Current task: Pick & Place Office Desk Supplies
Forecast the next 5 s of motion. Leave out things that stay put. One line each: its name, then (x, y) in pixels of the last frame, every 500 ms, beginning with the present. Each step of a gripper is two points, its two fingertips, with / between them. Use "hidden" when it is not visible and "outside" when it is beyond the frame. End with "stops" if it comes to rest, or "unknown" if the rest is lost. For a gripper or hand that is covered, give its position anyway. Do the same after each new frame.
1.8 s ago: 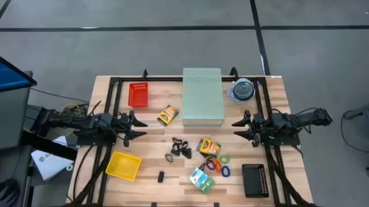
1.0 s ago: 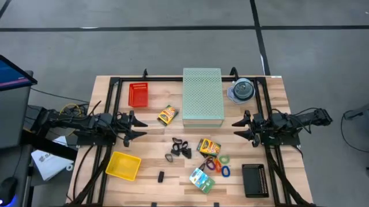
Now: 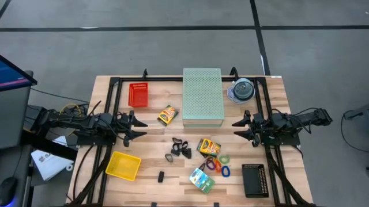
robot's left gripper: (148, 126)/(147, 133) (148, 123)/(146, 125) (149, 134)/(147, 132) (147, 160)/(148, 158) (168, 128)/(166, 131) (168, 103)/(167, 110) (150, 148)/(151, 154) (166, 152)/(167, 160) (167, 150)/(168, 157) (167, 151)/(168, 157) (168, 156)/(168, 156)
robot's right gripper: (233, 132)/(232, 125) (233, 132)/(232, 126) (234, 132)/(232, 125) (266, 110)/(258, 105) (264, 107)/(257, 102) (233, 117)/(232, 114) (237, 129)/(239, 126) (231, 119)/(233, 116) stops

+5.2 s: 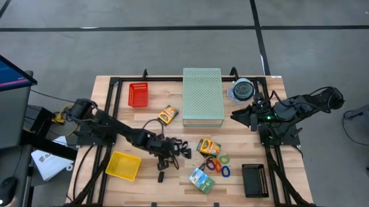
robot's left gripper: (171, 156)/(171, 156) (169, 101)/(169, 101) (142, 86)/(142, 86) (137, 90)/(137, 90) (138, 86)/(140, 86) (149, 91)/(153, 92) (165, 134)/(165, 137) (176, 137)/(177, 143) (177, 135)/(177, 141) (174, 135)/(175, 139) (174, 138)/(175, 138)
robot's right gripper: (230, 117)/(232, 114) (230, 114)/(232, 111) (230, 111)/(232, 108) (230, 109)/(232, 106) (230, 109)/(232, 106) (229, 109)/(231, 106) (230, 112)/(231, 108) (231, 115)/(231, 111) (229, 117)/(230, 113) stops

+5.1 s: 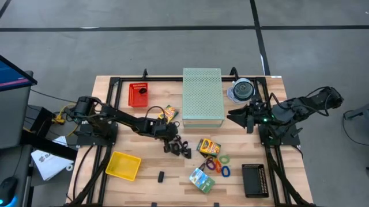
black hair tie: (177, 138) hidden hidden hidden hidden (136, 93) hidden (136, 93) stops
robot's left gripper: (175, 137)/(175, 137) (151, 122)/(151, 122) (135, 95)/(135, 95) (135, 89)/(135, 89) (136, 90)/(136, 90) (134, 89)/(139, 90) (155, 122)/(155, 125) (164, 145)/(163, 151) (175, 150)/(175, 155) (178, 150)/(179, 154) (178, 147)/(179, 152)

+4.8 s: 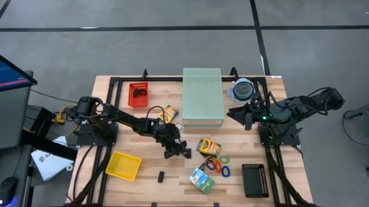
robot's left gripper: (178, 147)/(178, 152) (178, 146)/(179, 150) (176, 142)/(176, 148) (174, 144)/(174, 149) (175, 147)/(175, 152) (175, 149)/(175, 149) (166, 127)/(166, 127) (138, 101)/(138, 101) (140, 91)/(140, 91) (140, 87)/(143, 88) (155, 99)/(157, 102)
robot's right gripper: (227, 114)/(229, 111) (227, 114)/(229, 111) (227, 114)/(229, 111) (227, 114)/(229, 110) (227, 114)/(229, 111) (227, 114)/(229, 111) (227, 111)/(230, 108) (226, 106)/(230, 103) stops

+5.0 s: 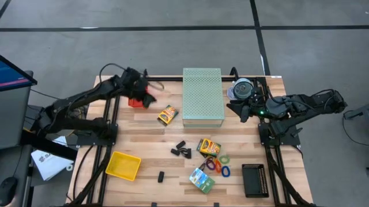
black hair tie: (161, 177) (161, 177) (161, 177) (161, 177) (161, 177) (163, 175) hidden hidden hidden hidden (139, 99)
robot's left gripper: (155, 99)/(157, 102) (156, 149)/(154, 155) (157, 181)/(152, 189) (162, 171)/(159, 181) (162, 171)/(161, 180) (166, 169)/(166, 169) (166, 120)/(166, 120) (139, 93)/(139, 93) (139, 93)/(140, 93) (137, 90)/(143, 90) (153, 103)/(155, 105)

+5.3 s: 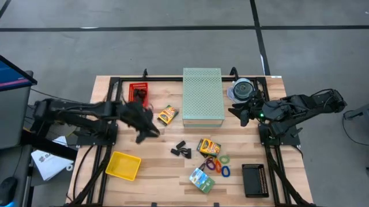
black hair tie: (175, 152) (175, 152) (175, 152) (175, 152) hidden hidden hidden hidden hidden hidden (140, 92)
robot's left gripper: (159, 132)/(158, 137) (172, 148)/(170, 156) (174, 149)/(173, 155) (174, 147)/(174, 151) (172, 139)/(172, 139) (157, 116)/(157, 116) (141, 93)/(141, 93) (136, 90)/(136, 90) (135, 87)/(139, 88) (160, 108)/(160, 115) (174, 141)/(172, 148)

